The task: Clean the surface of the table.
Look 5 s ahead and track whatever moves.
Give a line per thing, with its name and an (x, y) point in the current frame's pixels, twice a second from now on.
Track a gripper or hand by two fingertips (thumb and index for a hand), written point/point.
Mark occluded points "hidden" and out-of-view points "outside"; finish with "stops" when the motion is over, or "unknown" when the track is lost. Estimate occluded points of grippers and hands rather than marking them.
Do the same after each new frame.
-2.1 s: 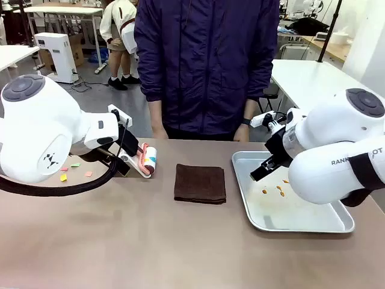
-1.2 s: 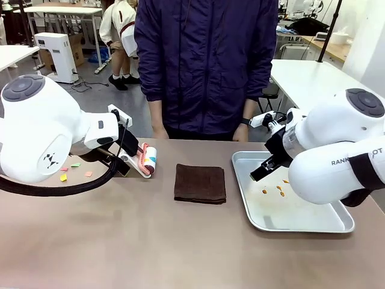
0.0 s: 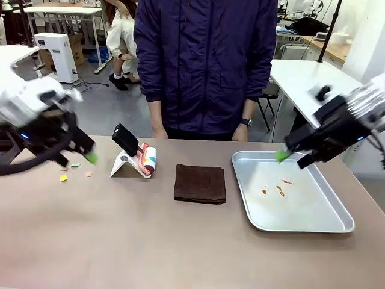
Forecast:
robot's left gripper: (96, 162)/(69, 165) (1, 96)/outside outside outside outside (15, 72)/(12, 105) (106, 85)/(91, 108) (124, 113)/(103, 129) (129, 133)/(108, 146) (130, 133)/(109, 147) (133, 132)/(113, 146)
robot's right gripper: (298, 166)/(276, 157) (368, 121)/(361, 92) outside outside outside (377, 138)/(366, 114) (288, 136)/(269, 126) (245, 150)/(223, 140) (232, 172)/(211, 162) (229, 179)/(207, 169) (229, 178)/(208, 168)

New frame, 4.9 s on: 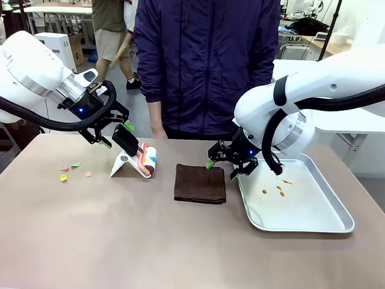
pink lint roller with black handle: (137, 151) (137, 151) (137, 151) (137, 151) (137, 151) (137, 151) (138, 151) (139, 149) (129, 139) (111, 124) (89, 113)
brown folded cloth: (200, 184) (200, 184) (200, 184) (200, 184) (200, 184) (200, 184) (199, 184) (197, 184) (207, 180) (224, 173) (251, 164)
robot's left gripper: (133, 131)/(113, 146) (133, 132)/(113, 147) (134, 133)/(113, 148) (137, 134)/(116, 148) (137, 136)/(116, 149) (132, 142)/(127, 146) (132, 143)/(127, 146) (132, 142)/(128, 145) (137, 130)/(133, 133) (128, 111)/(126, 117) (65, 106)/(65, 113)
robot's right gripper: (229, 178)/(208, 167) (230, 180)/(208, 170) (228, 183)/(205, 174) (226, 183)/(202, 177) (224, 183)/(201, 178) (213, 183)/(207, 182) (211, 183)/(206, 182) (209, 182)/(207, 182) (198, 172)/(197, 172) (208, 145)/(208, 143) (247, 154)/(247, 152)

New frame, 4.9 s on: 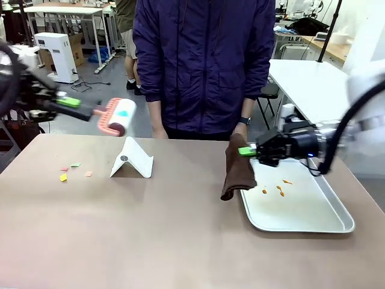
pink lint roller with black handle: (97, 113) (53, 115) (8, 118) (6, 119) (4, 121) stops
brown folded cloth: (238, 167) (302, 151) (366, 135) (368, 144) (369, 152) (370, 160) (370, 160) (370, 161) (370, 161) (343, 154) (339, 176)
hand on the right: (232, 141)/(237, 147) (231, 141)/(236, 147) (230, 141)/(235, 146) (230, 140)/(235, 144) (230, 140)/(235, 142) (230, 139)/(235, 140) (239, 132)/(248, 135) (247, 125)/(261, 130) (256, 118)/(274, 125) stops
robot's left gripper: (83, 105)/(82, 112) (10, 112)/(12, 120) outside outside stops
robot's right gripper: (237, 155)/(237, 153) (309, 116)/(309, 114) (379, 122)/(381, 119) (379, 147)/(381, 145) (381, 145)/(383, 143) (381, 145)/(383, 143) (381, 145)/(383, 143) (381, 145)/(383, 143) (380, 146)/(381, 143) (348, 142)/(348, 140) (339, 163)/(338, 161)

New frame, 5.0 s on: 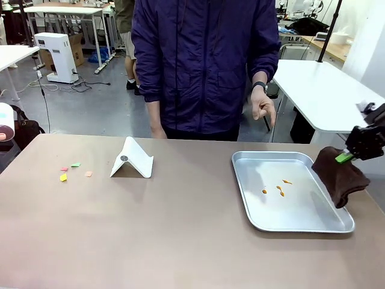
brown folded cloth: (339, 176) (315, 180) (297, 184) (287, 185) (282, 185) (277, 185) (289, 183) (295, 181) (274, 171) (273, 138) (326, 121)
hand on the left: (166, 141)/(161, 148) (166, 141)/(161, 148) (162, 141)/(158, 148) (155, 140)/(150, 148) (152, 141)/(148, 149) (149, 143)/(145, 150) (149, 141)/(145, 149) (157, 141)/(153, 148) (166, 141)/(161, 147) (170, 140)/(165, 147) (172, 141)/(167, 148)
hand on the right: (255, 119)/(273, 126) (253, 119)/(270, 128) (244, 125)/(257, 133) (229, 141)/(235, 146) (230, 141)/(235, 145) (231, 141)/(236, 145) (227, 141)/(232, 146) (231, 141)/(235, 146) (236, 141)/(241, 147) (238, 142)/(243, 148) (240, 143)/(244, 150)
robot's right gripper: (339, 163)/(338, 161) (313, 169)/(311, 168) (288, 175)/(286, 174) (272, 180)/(271, 178) (255, 185)/(254, 184) (262, 184)/(261, 182) (287, 177)/(285, 175) (296, 172)/(295, 171) (274, 163)/(274, 161) (265, 132)/(266, 130) (334, 100)/(336, 97)

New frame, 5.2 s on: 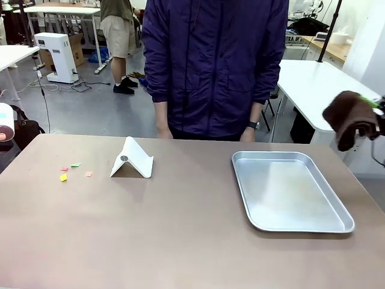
pink lint roller with black handle: (2, 122) (2, 122) (2, 122) (2, 122) (2, 122) (4, 124) (10, 138) (15, 163) (24, 177) (38, 175) (51, 173)
brown folded cloth: (351, 117) (369, 125) (380, 129) stops
robot's left gripper: outside outside outside outside outside outside outside outside (1, 174)/outside (12, 173)/(7, 178) (37, 169)/(33, 174)
robot's right gripper: (360, 102)/(362, 100) outside outside stops

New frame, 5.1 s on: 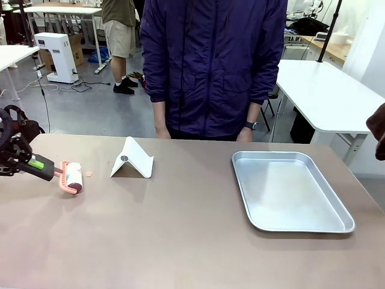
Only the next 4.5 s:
pink lint roller with black handle: (54, 172) (73, 169) (75, 167) (31, 120) (11, 142) (5, 155) (13, 157) (20, 160) (23, 161) (24, 162)
yellow paper scrap: hidden (92, 173) (95, 171) (58, 110) (22, 128) (10, 140) (24, 143) (38, 150) (43, 156) (46, 161)
robot's left gripper: (43, 168)/(38, 173) (64, 165)/(59, 169) (65, 161)/(61, 166) (11, 119)/(10, 126) outside outside outside (1, 155)/outside (1, 160)/outside (5, 160)/(2, 165)

